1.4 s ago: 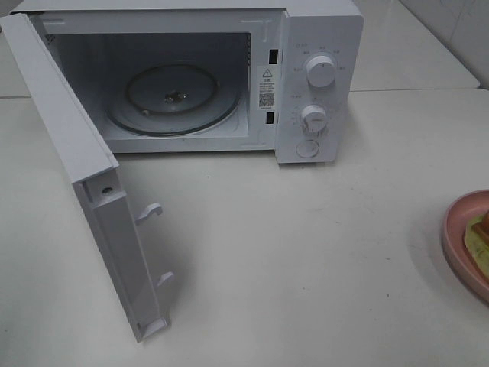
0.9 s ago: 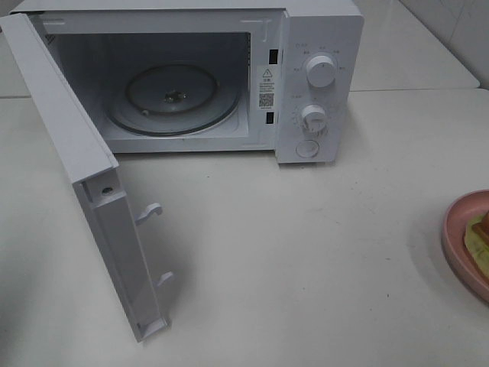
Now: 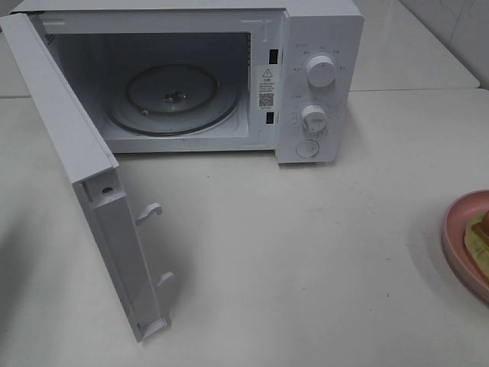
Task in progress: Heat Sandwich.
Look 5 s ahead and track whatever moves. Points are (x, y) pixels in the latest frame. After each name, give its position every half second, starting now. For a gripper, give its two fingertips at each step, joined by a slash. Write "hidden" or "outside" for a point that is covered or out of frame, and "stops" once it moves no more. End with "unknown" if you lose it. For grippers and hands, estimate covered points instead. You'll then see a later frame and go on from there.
white microwave door: (79, 162) (79, 162) (106, 145) (139, 125) (154, 97) stops
black gripper: outside (12, 165)/(0, 126) (56, 158)/(41, 119) (112, 149)/(92, 111) (170, 128)/(140, 97) (230, 116)/(195, 89) (253, 108)/(218, 84) (268, 103)/(232, 80) (283, 105)/(251, 83) (297, 136)/(284, 110) (213, 149)/(207, 112)

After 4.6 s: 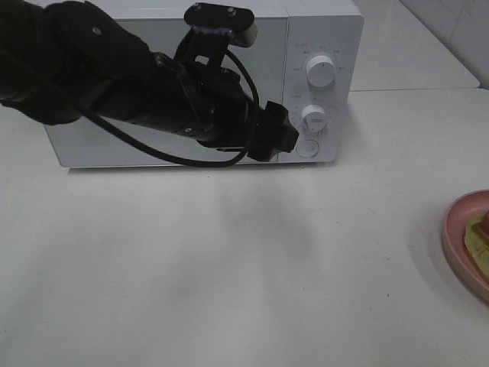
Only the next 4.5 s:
black gripper: (295, 141)/(286, 114) (192, 151)/(188, 111) (86, 152)/(79, 101) (20, 148)/(9, 92) outside outside outside outside outside outside

